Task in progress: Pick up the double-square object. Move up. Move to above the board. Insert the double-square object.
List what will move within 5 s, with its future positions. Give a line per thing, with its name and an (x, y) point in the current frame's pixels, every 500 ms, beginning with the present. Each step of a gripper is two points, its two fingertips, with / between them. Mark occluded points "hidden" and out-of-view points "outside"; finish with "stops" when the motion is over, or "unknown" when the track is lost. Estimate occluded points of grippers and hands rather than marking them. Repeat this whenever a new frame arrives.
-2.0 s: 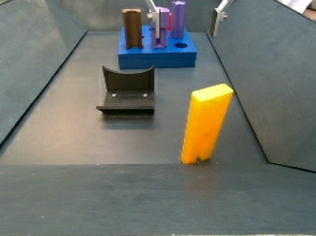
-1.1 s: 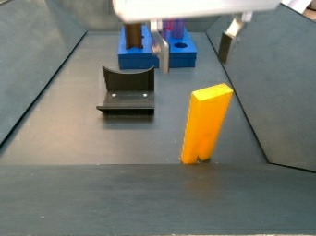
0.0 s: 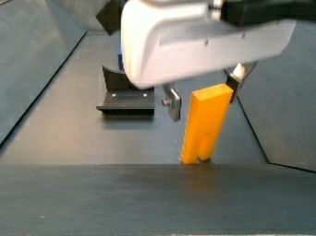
yellow double-square peg: (205, 124) (205, 124) (204, 124) (203, 123) (203, 121) (203, 107) (197, 78) (182, 46) (174, 18) (175, 6) (178, 2)
gripper: (178, 116)/(225, 101) (179, 120)/(225, 104) (184, 117)/(213, 108) (190, 115)/(211, 108) (191, 116)/(213, 109) (194, 97)/(217, 91) (182, 65)/(207, 61) (166, 23)/(196, 21) outside outside outside

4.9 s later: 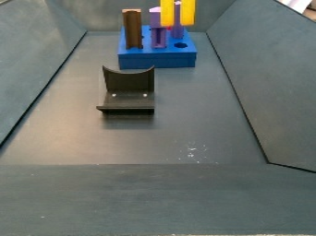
yellow double-square peg: (178, 2) (178, 1) hidden hidden hidden hidden (151, 0) (146, 1) (139, 4) (138, 10) (136, 16)

